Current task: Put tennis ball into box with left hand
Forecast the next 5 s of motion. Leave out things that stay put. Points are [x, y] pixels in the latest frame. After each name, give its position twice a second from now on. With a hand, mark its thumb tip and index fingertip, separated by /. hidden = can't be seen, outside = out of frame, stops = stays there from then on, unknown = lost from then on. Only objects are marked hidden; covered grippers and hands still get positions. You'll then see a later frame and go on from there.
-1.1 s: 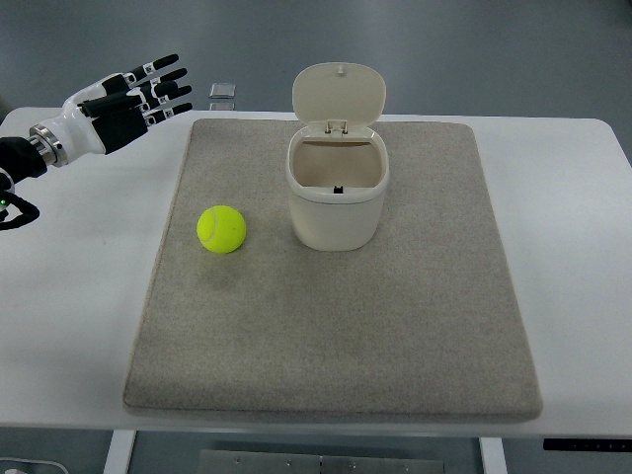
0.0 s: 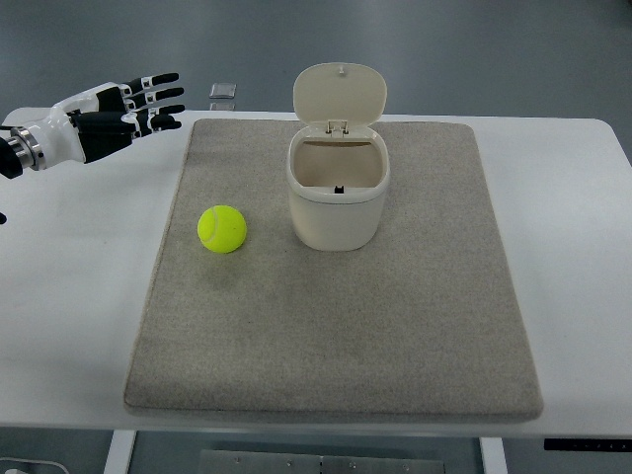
yellow tennis ball: [221, 229] [221, 229] [221, 229] [221, 229] [220, 227] [218, 225] [220, 194] [226, 146] [290, 143] [318, 149] [328, 153]
white and black robot hand: [181, 124]/[178, 76] [165, 193]/[188, 120] [163, 240]/[213, 167] [180, 258]/[244, 200] [190, 252]/[244, 206] [200, 247]/[245, 212] [206, 212]/[251, 185] [209, 157]/[260, 138] [272, 152]/[325, 135] [300, 159]/[353, 141] [311, 164]/[363, 145]

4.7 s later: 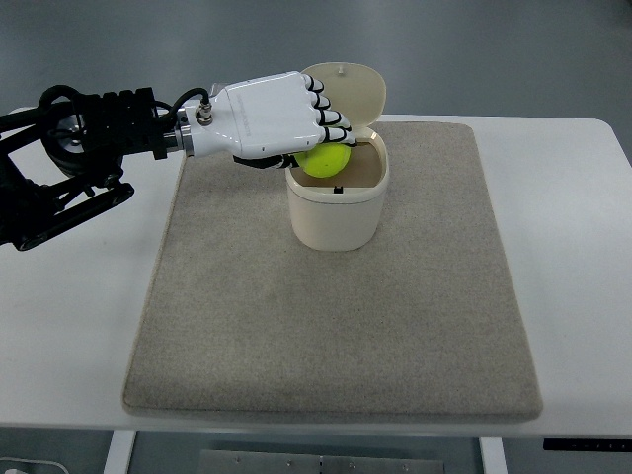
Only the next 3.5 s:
yellow tennis ball: [322, 150] [332, 154] [345, 174] [354, 189] stops
white and black robot hand: [304, 161]/[357, 142] [314, 165]/[366, 147] [285, 178]/[358, 153] [256, 185]/[337, 141] [236, 169]/[289, 78] [247, 139]/[259, 35] [233, 118]/[225, 50] [212, 98]/[200, 63]

